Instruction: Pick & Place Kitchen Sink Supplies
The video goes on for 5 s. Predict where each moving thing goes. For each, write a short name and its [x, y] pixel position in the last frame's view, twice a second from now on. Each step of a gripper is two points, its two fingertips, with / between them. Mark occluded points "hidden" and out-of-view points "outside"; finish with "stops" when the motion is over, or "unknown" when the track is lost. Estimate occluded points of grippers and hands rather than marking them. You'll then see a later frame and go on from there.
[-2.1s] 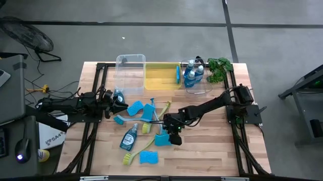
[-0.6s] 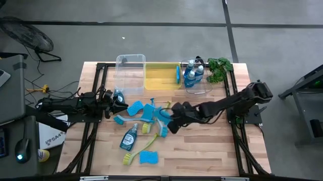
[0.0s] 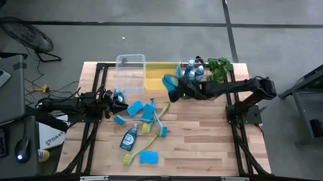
blue sponge: [170, 83] [170, 68] [173, 74] stops
robot's right gripper: [175, 88]/[175, 88] [175, 74]/[175, 74] [173, 75]/[173, 75] [176, 75]/[176, 75] [177, 75]/[178, 75] [175, 76]/[179, 75] [171, 72]/[174, 70] [159, 87]/[161, 85] [160, 104]/[161, 101] [164, 111]/[166, 108] [158, 114]/[163, 109]

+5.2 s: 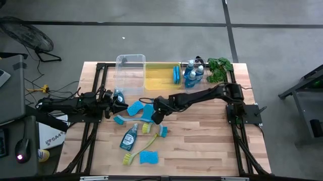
blue dish brush: [158, 119] [158, 119] [158, 119] [159, 119] [160, 119] [160, 118] [161, 115] [161, 112] [162, 108] [155, 100] [150, 94]
blue sponge: [148, 113] [148, 113] [148, 113] [148, 112] [147, 112] [145, 112] [144, 111] [145, 108] stops
robot's left gripper: [128, 107]/[127, 109] [128, 107]/[127, 109] [128, 107]/[127, 109] [128, 107]/[127, 109] [128, 101]/[128, 103] [128, 101]/[128, 103] [128, 101]/[128, 103] [128, 101]/[128, 103] [128, 100]/[127, 102] [125, 92]/[124, 97] [133, 82]/[133, 88]
robot's right gripper: [156, 116]/[161, 111] [154, 116]/[159, 112] [154, 116]/[158, 112] [154, 116]/[156, 113] [154, 117]/[156, 114] [155, 117]/[156, 116] [155, 114]/[156, 113] [157, 109]/[158, 108] [157, 109]/[158, 107] [152, 100]/[153, 98] [145, 89]/[145, 87]

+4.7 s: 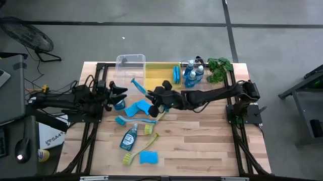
blue dish brush: [150, 96] [150, 92] [150, 88] [151, 86] [151, 86] [151, 86] [147, 82] [138, 73] [132, 67] [129, 72] [128, 75]
robot's left gripper: [128, 90]/[127, 95] [139, 78]/[139, 85] [146, 74]/[147, 81] [143, 72]/[144, 78] [143, 73]/[144, 77] [144, 75]/[144, 77] [142, 71]/[143, 73] [130, 57]/[132, 59] [123, 52]/[125, 52] [124, 58]/[126, 58] [122, 62]/[125, 62]
robot's right gripper: [146, 95]/[147, 94] [144, 87]/[145, 85] [144, 88]/[144, 87] [147, 85]/[148, 83] [147, 86]/[147, 84] [147, 86]/[148, 84] [154, 80]/[157, 73] [159, 81]/[163, 74] [160, 83]/[164, 76] stops

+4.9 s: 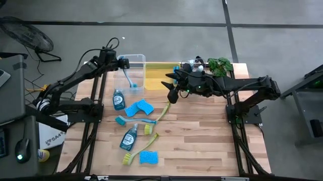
robot's left gripper: [122, 62]/[125, 62] [121, 63]/[125, 62] [119, 62]/[125, 61] [122, 59]/[128, 59] [128, 65]/[131, 66] [119, 77]/[122, 79] [116, 91]/[120, 94] [115, 99]/[118, 101] [117, 105]/[121, 107] [112, 104]/[124, 104] [112, 104]/[125, 103]
robot's right gripper: [162, 82]/[166, 76] [162, 82]/[166, 76] [162, 83]/[166, 76] [164, 85]/[167, 79] [164, 85]/[167, 79] [165, 87]/[169, 80] [165, 87]/[169, 80] [166, 87]/[169, 81] [166, 89]/[170, 82] [167, 93]/[170, 86] [167, 96]/[169, 89]

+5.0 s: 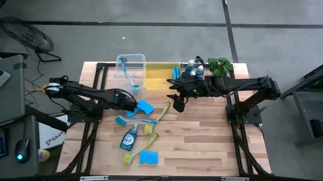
blue dish soap bottle: hidden hidden hidden hidden hidden hidden [118, 110] [124, 112] [129, 114] [137, 113] [146, 95]
robot's left gripper: [112, 104]/[125, 103] [113, 106]/[125, 103] [114, 104]/[126, 101] [115, 106]/[125, 103] [116, 107]/[124, 105] [114, 110]/[122, 111] [112, 115]/[121, 118] [105, 114]/[114, 117] [110, 118]/[117, 122] [130, 118]/[131, 124] [144, 96]/[146, 105]
robot's right gripper: [167, 96]/[169, 89] [167, 98]/[169, 91] [167, 99]/[169, 91] [167, 99]/[169, 91] [167, 99]/[169, 91] [167, 98]/[169, 91] [166, 98]/[169, 91] [166, 96]/[168, 89] [166, 94]/[169, 87] [166, 93]/[169, 87] [161, 93]/[164, 86]

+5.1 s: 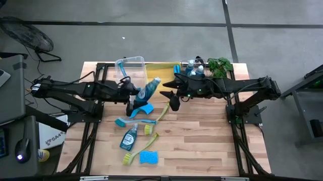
blue dish soap bottle: [147, 92] [147, 86] [147, 83] [148, 82] [153, 85] [157, 87] [159, 88] stops
robot's left gripper: [146, 94]/[147, 103] [149, 88]/[149, 98] [149, 85]/[150, 95] [152, 83]/[153, 94] [157, 86]/[158, 97] [159, 88]/[160, 99] [162, 89]/[163, 100] [162, 89]/[163, 99] [162, 89]/[163, 100] [162, 89]/[163, 101] [161, 86]/[163, 99]
robot's right gripper: [160, 92]/[163, 86] [156, 89]/[157, 81] [156, 83]/[157, 72] [155, 80]/[155, 69] [156, 83]/[155, 72] [156, 86]/[154, 75] [156, 87]/[154, 78] [156, 83]/[155, 78] stops

